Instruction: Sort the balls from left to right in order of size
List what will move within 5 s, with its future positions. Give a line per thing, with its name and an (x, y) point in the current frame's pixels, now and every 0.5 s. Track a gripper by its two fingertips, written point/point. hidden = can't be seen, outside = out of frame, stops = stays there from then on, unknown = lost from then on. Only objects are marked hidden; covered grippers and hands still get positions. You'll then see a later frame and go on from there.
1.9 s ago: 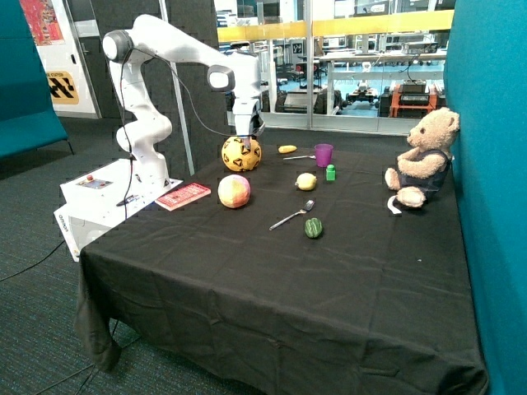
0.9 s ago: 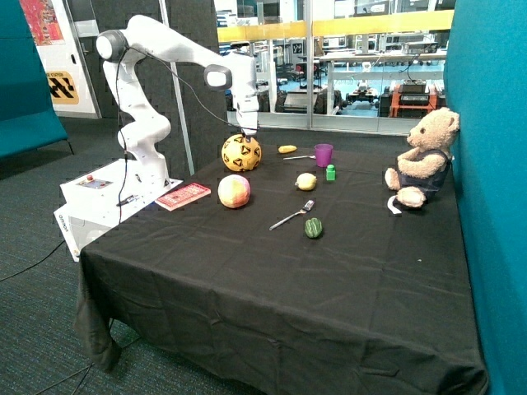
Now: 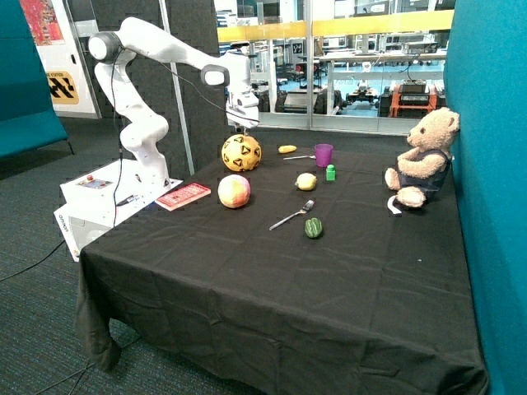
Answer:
gripper: (247, 136)/(240, 133) (245, 134)/(237, 131) (244, 133)/(233, 130) (242, 136)/(233, 133) (243, 138)/(235, 135) (245, 141)/(234, 138) (244, 143)/(234, 139) (244, 145)/(234, 141) (243, 146)/(237, 143) (241, 145)/(239, 144) (242, 141)/(241, 140)

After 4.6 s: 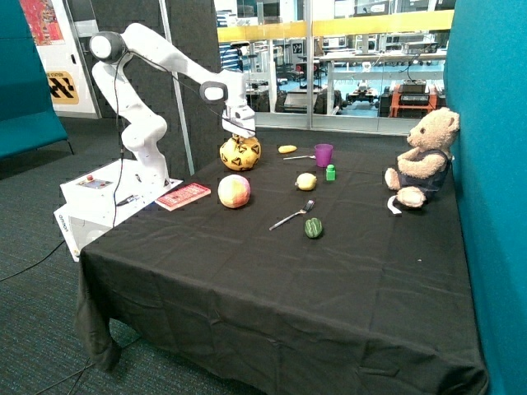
yellow ball with black triangles: (240, 153) (244, 150) (247, 149) (253, 150) (255, 153) (254, 156) (252, 160) (251, 163) stops
gripper: (241, 144)/(239, 144) (243, 140)/(241, 139) (245, 137)/(244, 136) (254, 139)/(252, 138) (255, 141)/(253, 140) (253, 145)/(252, 144) (252, 148)/(251, 147) stops

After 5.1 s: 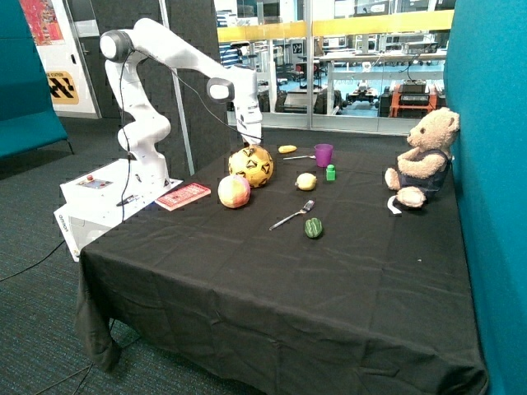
gripper: (252, 152)/(248, 148) (252, 152)/(247, 146) (258, 146)/(252, 140) (271, 144)/(265, 138) (281, 147)/(279, 140) (290, 152)/(293, 144) (298, 159)/(301, 151) (303, 168)/(306, 159) (304, 175)/(306, 166) (306, 178)/(308, 169) (306, 181)/(308, 172)

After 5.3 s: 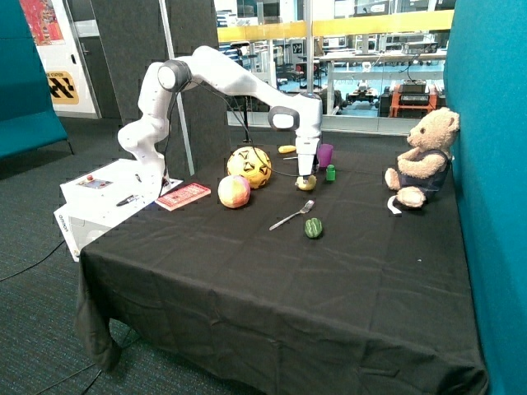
small yellow lemon-like ball: (306, 182) (306, 182) (306, 182) (306, 182) (306, 182) (306, 182) (305, 177) (302, 168) (295, 161) (284, 158) (272, 156)
gripper: (306, 183)/(308, 173) (306, 185)/(308, 176) (306, 186)/(308, 177) (307, 187)/(308, 178) (307, 186)/(308, 182) (307, 187)/(308, 183) (306, 180)/(307, 177) (304, 172)/(304, 168) (297, 164)/(297, 161) (285, 158)/(286, 155) (272, 158)/(273, 155)

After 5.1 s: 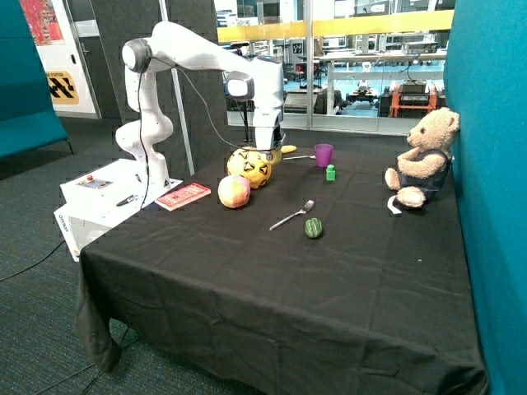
small yellow lemon-like ball: (270, 156) (254, 160) (237, 169) (222, 179) (216, 190) (213, 198) (212, 205) (211, 208) (213, 211) stops
gripper: (268, 159)/(270, 155) (254, 163)/(257, 160) (232, 172)/(237, 168) (219, 183)/(224, 178) (212, 194)/(217, 189) (210, 201)/(215, 197) (208, 207)/(213, 203) (207, 211)/(212, 206) (210, 213)/(215, 209) stops

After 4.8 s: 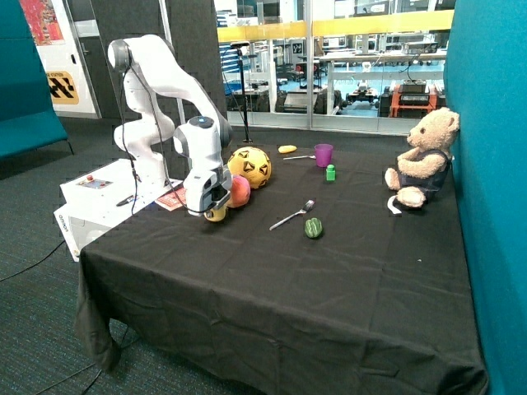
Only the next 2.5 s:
gripper: (211, 216)/(216, 210) (207, 217)/(217, 208) (204, 217)/(215, 207) (203, 213)/(214, 203) (203, 200)/(213, 190) (200, 189)/(210, 180)

